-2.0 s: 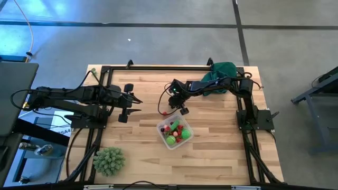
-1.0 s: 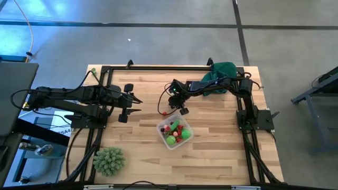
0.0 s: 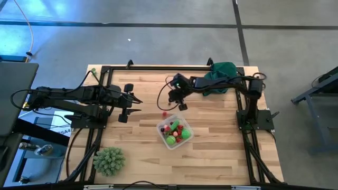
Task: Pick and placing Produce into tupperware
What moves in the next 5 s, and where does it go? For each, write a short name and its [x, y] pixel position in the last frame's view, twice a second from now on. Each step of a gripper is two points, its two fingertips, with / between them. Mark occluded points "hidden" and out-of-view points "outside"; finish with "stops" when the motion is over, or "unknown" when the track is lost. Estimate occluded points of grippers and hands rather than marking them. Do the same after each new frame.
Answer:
robot's right gripper: [169, 102]/[169, 101] [173, 112]/[173, 111] [172, 128]/[171, 127] [172, 128]/[171, 127] [172, 129]/[171, 125] [169, 107]/[169, 104] [170, 104]/[169, 101] [172, 105]/[171, 102] [170, 104]/[170, 100] stops

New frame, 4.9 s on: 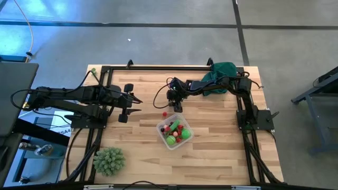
robot's right gripper: [169, 106]/[168, 102] [169, 106]/[169, 103] [169, 106]/[169, 103] [169, 105]/[169, 104] [167, 102]/[167, 100] [171, 111]/[171, 109] [173, 131]/[173, 130] [172, 130]/[171, 127] [171, 130]/[171, 127] [170, 122]/[169, 119] [171, 111]/[171, 108]

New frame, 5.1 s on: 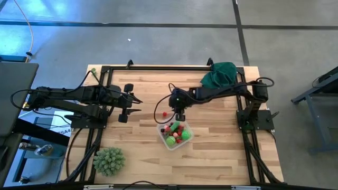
clear tupperware with produce: [175, 132] [175, 135] [175, 140] stops
robot's right gripper: [172, 111]/[172, 107] [175, 115]/[175, 112] [175, 122]/[175, 119] [174, 122]/[174, 118] [168, 112]/[168, 108] [166, 112]/[166, 109] [164, 115]/[163, 109] [165, 117]/[164, 109] stops

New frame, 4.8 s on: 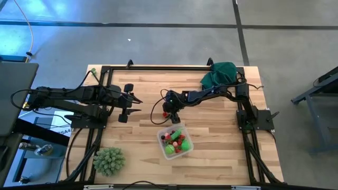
small red berry: [165, 113] [165, 113] [165, 113] [164, 113] [164, 113] [169, 116] [174, 118] [174, 126] [172, 139] [172, 142] [171, 142]
robot's right gripper: [165, 118]/[164, 112] [165, 117]/[163, 111] [165, 117]/[164, 112] [164, 116]/[164, 113] [164, 116]/[163, 112] [161, 105]/[161, 102] [170, 110]/[169, 106] [180, 136]/[180, 132] [177, 143]/[177, 139] [177, 139]/[177, 134] [175, 139]/[175, 132]

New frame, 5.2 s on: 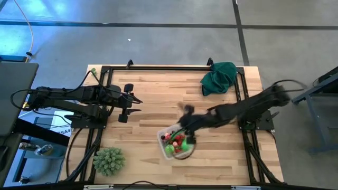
robot's left gripper: [143, 103]/[141, 110] [143, 103]/[141, 110] [143, 103]/[141, 110] [143, 103]/[141, 110] [143, 103]/[141, 110] [143, 103]/[141, 110] [143, 103]/[142, 110] [147, 96]/[147, 103] [146, 105]/[144, 111] [127, 95]/[124, 102] [104, 82]/[103, 90]
robot's right gripper: [177, 130]/[177, 124] [217, 98]/[217, 98] [241, 91]/[241, 91] [245, 90]/[245, 90] [231, 102]/[231, 102] [215, 114]/[215, 114] stops

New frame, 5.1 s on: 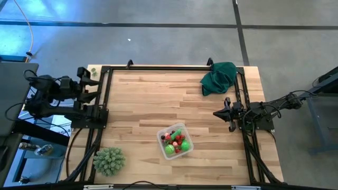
robot's left gripper: [104, 83]/[103, 91] [109, 86]/[108, 94] [128, 102]/[127, 109] [131, 114]/[131, 114] [132, 116]/[132, 116] stops

